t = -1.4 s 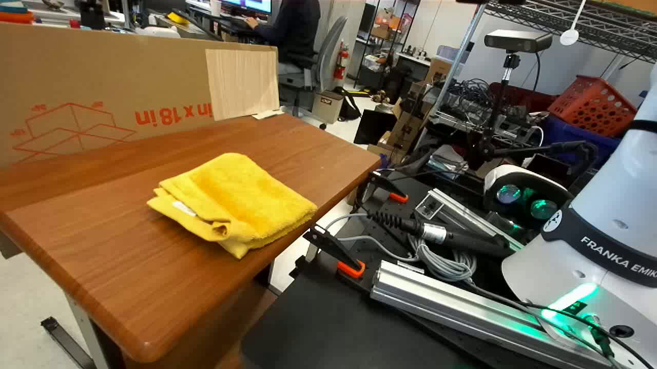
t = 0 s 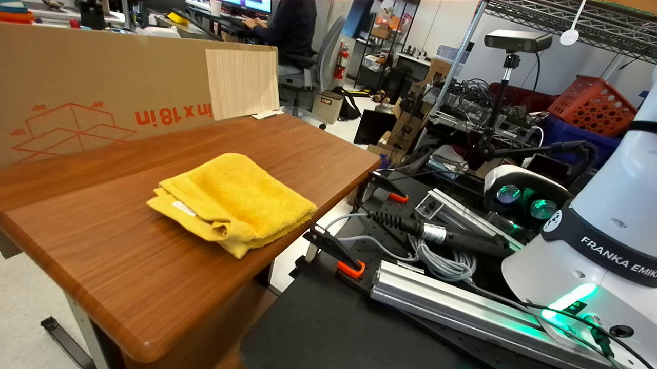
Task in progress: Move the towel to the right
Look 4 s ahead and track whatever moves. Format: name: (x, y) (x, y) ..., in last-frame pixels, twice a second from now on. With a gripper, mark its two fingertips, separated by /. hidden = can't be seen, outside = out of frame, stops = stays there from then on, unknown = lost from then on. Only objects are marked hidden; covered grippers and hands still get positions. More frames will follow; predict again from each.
yellow folded towel: (234, 203) (234, 203) (234, 203) (234, 203) (227, 195) (213, 179) (259, 152) (282, 141) (296, 142)
gripper: (345, 38)/outside (319, 108)/(244, 98) (321, 113)/(249, 108) (312, 169)/(253, 170) (265, 192)/(212, 179) (256, 183)/(210, 162) (291, 163)/(259, 141) (312, 152)/(287, 132) (323, 155)/(298, 137)

